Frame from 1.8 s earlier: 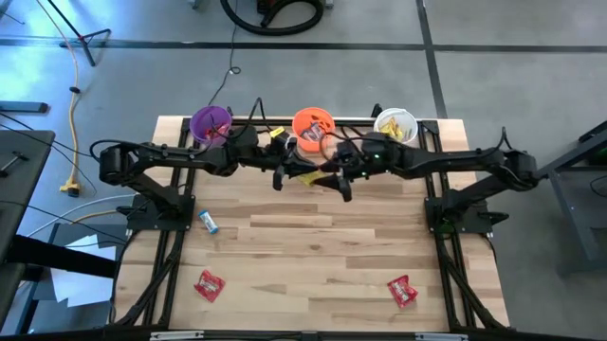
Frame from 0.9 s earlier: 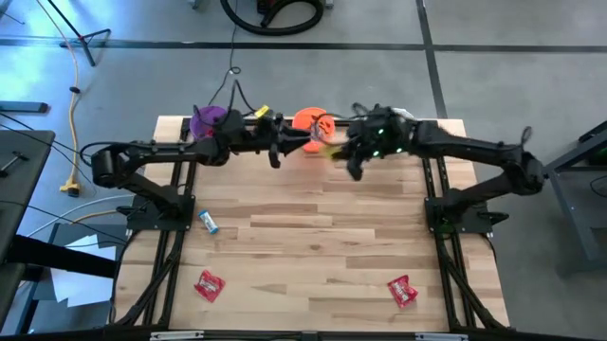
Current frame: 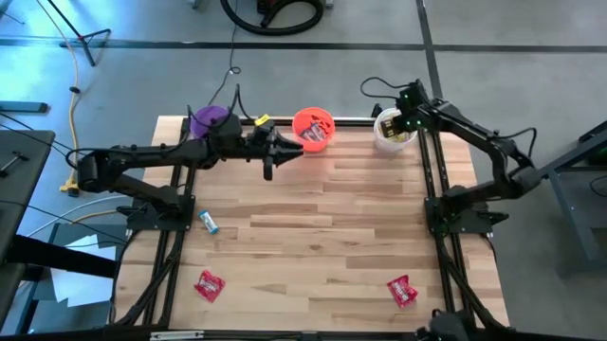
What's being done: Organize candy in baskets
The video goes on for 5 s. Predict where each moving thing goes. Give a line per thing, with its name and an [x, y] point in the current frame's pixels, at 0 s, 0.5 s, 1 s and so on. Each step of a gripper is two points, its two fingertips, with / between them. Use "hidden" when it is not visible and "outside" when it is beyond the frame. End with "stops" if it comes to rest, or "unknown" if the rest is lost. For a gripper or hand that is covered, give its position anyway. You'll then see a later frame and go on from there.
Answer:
red candy packet: [402, 291] [402, 291] [402, 291] [402, 291] [402, 291] [402, 295] [381, 284] [347, 244] [315, 191] [298, 168] [293, 165]
robot's left gripper: [303, 147]/[303, 151] [287, 154]/[287, 155] [278, 159]/[278, 159] [278, 162]/[278, 162] [278, 165]/[278, 165] [278, 167]/[278, 167] [278, 167]/[278, 167] [279, 179]/[280, 181] [288, 174]/[289, 182] [291, 161]/[293, 171] [292, 164]/[292, 165]
robot's right gripper: [394, 125]/[397, 124] [390, 129]/[403, 124] [394, 215]/[395, 214] [401, 268]/[405, 261] [401, 282]/[406, 274] [399, 290]/[403, 284] [383, 284]/[383, 284] [344, 223]/[344, 223] [317, 165]/[317, 165] [294, 160]/[294, 160] [293, 161]/[293, 160]

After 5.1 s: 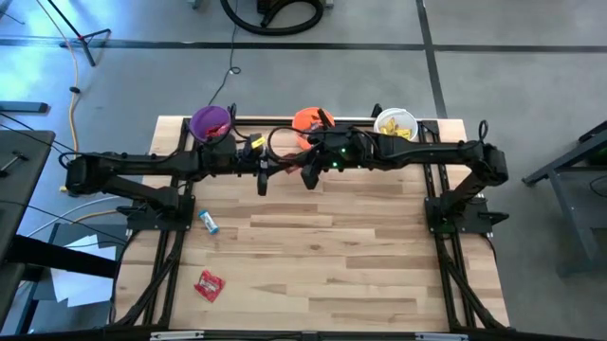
red candy packet: [292, 164] [242, 118] [220, 119] [218, 126] [218, 129] [218, 129] [218, 130] [218, 130] [218, 130] [218, 130] hidden
robot's left gripper: [291, 162]/[291, 162] [245, 123]/[245, 123] [213, 126]/[213, 126] [215, 130]/[216, 131] [210, 126]/[217, 129] [222, 157]/[229, 163] [214, 217]/[219, 225] [210, 222]/[217, 233] [214, 227]/[215, 229] [234, 223]/[234, 223] [278, 194]/[278, 194]
robot's right gripper: [292, 161]/[294, 158] [296, 143]/[305, 133] [297, 140]/[306, 131] [298, 144]/[306, 134] [298, 146]/[306, 135] [303, 153]/[307, 144] [310, 151]/[313, 143] [310, 154]/[313, 146] [310, 154]/[312, 147] [310, 160]/[311, 152] [304, 182]/[302, 169]

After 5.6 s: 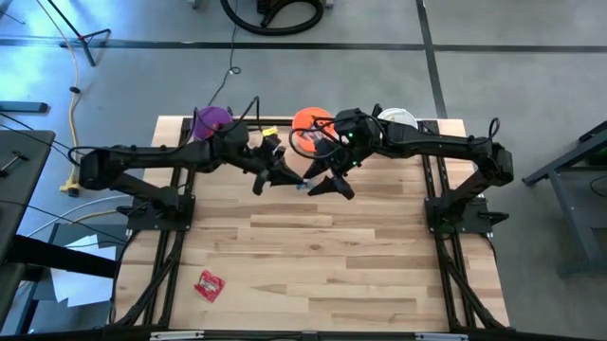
blue and white candy bar: [304, 185] [307, 175] [308, 163] [310, 147] [311, 130] stops
red candy packet: [210, 285] [210, 285] [210, 285] [210, 285] [210, 285] [210, 285] [210, 285] [210, 285] [210, 285] [212, 289] [233, 257]
robot's left gripper: [301, 181]/[301, 181] [305, 174]/[305, 174] [288, 156]/[288, 161] [259, 169]/[259, 174] [254, 180]/[254, 184] [243, 206]/[244, 212] [214, 245]/[215, 252] [207, 264]/[209, 271] [207, 265]/[206, 278] [202, 281]/[202, 283] [224, 265]/[224, 265]
robot's right gripper: [309, 194]/[303, 181] [308, 190]/[306, 186] [307, 167]/[307, 166] [312, 136]/[313, 135] [314, 133]/[315, 132] [309, 129]/[317, 123] [316, 133]/[317, 132] [330, 147]/[330, 147] [338, 140]/[338, 140] stops

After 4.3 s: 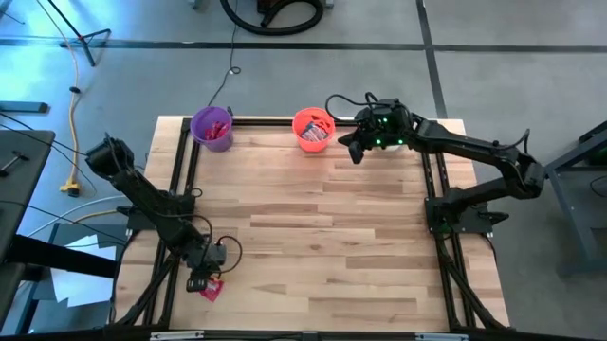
red candy packet: [210, 286] [216, 295] [257, 200] [220, 135] [217, 134] [214, 132] [212, 133] [212, 134] hidden [212, 133] [212, 133]
robot's left gripper: [207, 271]/[206, 279] [211, 285]/[211, 285] [246, 205]/[246, 205] [207, 137]/[207, 137] [195, 128]/[196, 128] [201, 129]/[205, 129] [218, 134]/[218, 134] [224, 134]/[224, 134] [244, 120]/[244, 120] [281, 154]/[281, 154] [273, 173]/[273, 173]
robot's right gripper: [338, 140]/[338, 140] [338, 140]/[338, 140] [338, 140]/[338, 140] [338, 140]/[338, 140] [338, 140]/[338, 140] [338, 140]/[338, 140] [338, 140]/[338, 140] [338, 140]/[338, 140] [341, 137]/[341, 137] [358, 155]/[358, 155] [378, 163]/[378, 163]

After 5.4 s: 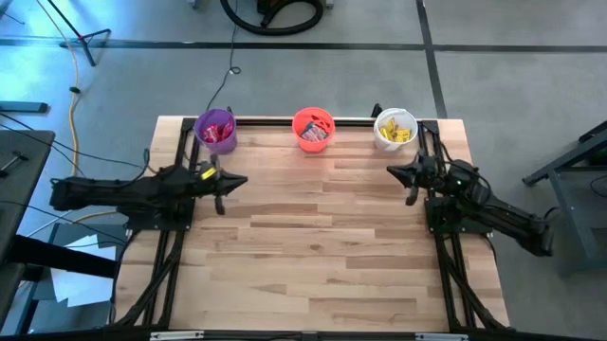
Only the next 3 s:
robot's left gripper: [249, 179]/[249, 179] [237, 176]/[237, 176] stops

